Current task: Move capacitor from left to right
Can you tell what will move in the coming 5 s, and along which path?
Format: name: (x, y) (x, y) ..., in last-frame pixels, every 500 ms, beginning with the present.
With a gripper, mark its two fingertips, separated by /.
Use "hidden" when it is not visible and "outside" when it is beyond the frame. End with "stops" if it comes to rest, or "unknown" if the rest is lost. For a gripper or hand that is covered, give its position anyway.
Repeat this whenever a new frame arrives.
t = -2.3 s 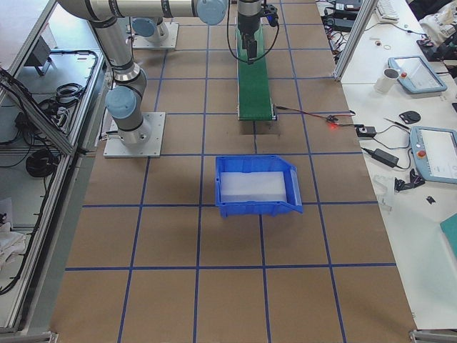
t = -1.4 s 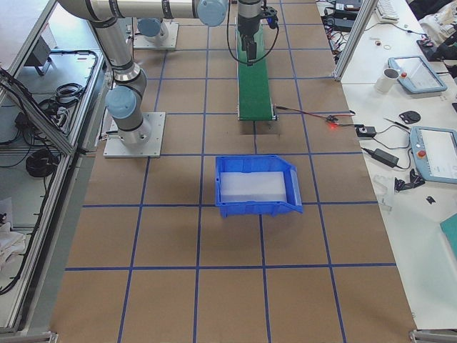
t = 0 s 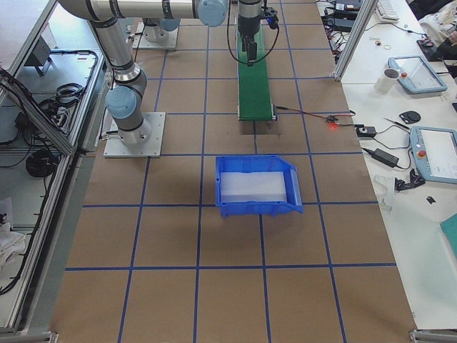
small dark capacitor: hidden hidden hidden hidden hidden hidden hidden hidden (250, 13) (249, 18) (248, 22)
right gripper: (252, 63)/(251, 59) (252, 63)/(251, 59) (252, 63)/(251, 60) (252, 65)/(251, 61) (252, 66)/(251, 63) (252, 68)/(251, 64) (254, 76)/(253, 72) (256, 85)/(256, 82) (258, 94)/(258, 90) (261, 96)/(260, 92) (263, 97)/(263, 94)

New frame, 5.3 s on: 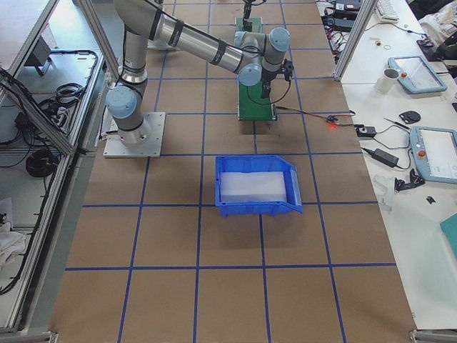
right gripper: (265, 99)/(264, 95) (263, 99)/(263, 95) (262, 99)/(261, 96) (261, 99)/(261, 96) (260, 100)/(260, 96) (259, 100)/(259, 97) (258, 101)/(258, 97) stops
left gripper: (246, 26)/(246, 23) (243, 20)/(243, 17) (241, 15)/(241, 12) outside outside outside outside outside outside outside outside

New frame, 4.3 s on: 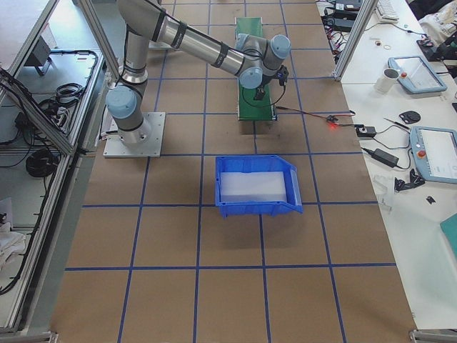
small dark capacitor: hidden hidden hidden (254, 99) (256, 104) (259, 116) (262, 145) (264, 174) (264, 181) (262, 184) (261, 187)
right gripper: (258, 101)/(258, 97) (256, 100)/(256, 96) (254, 100)/(254, 96) (253, 101)/(253, 97) (256, 105)/(256, 102) (258, 118)/(258, 114) (260, 147)/(260, 143) (263, 176)/(263, 172) (263, 181)/(263, 177) (263, 182)/(263, 177) (262, 177)/(261, 172)

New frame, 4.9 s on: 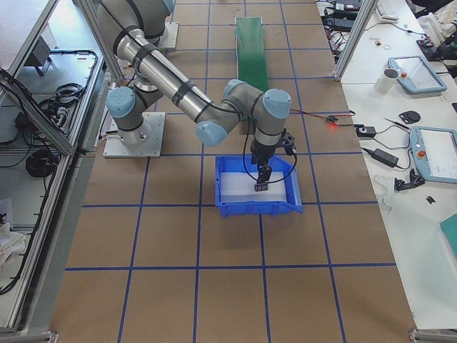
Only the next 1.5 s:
right gripper: (263, 183)/(262, 178) (254, 141)/(254, 136) (246, 99)/(246, 95) (240, 69)/(240, 65)

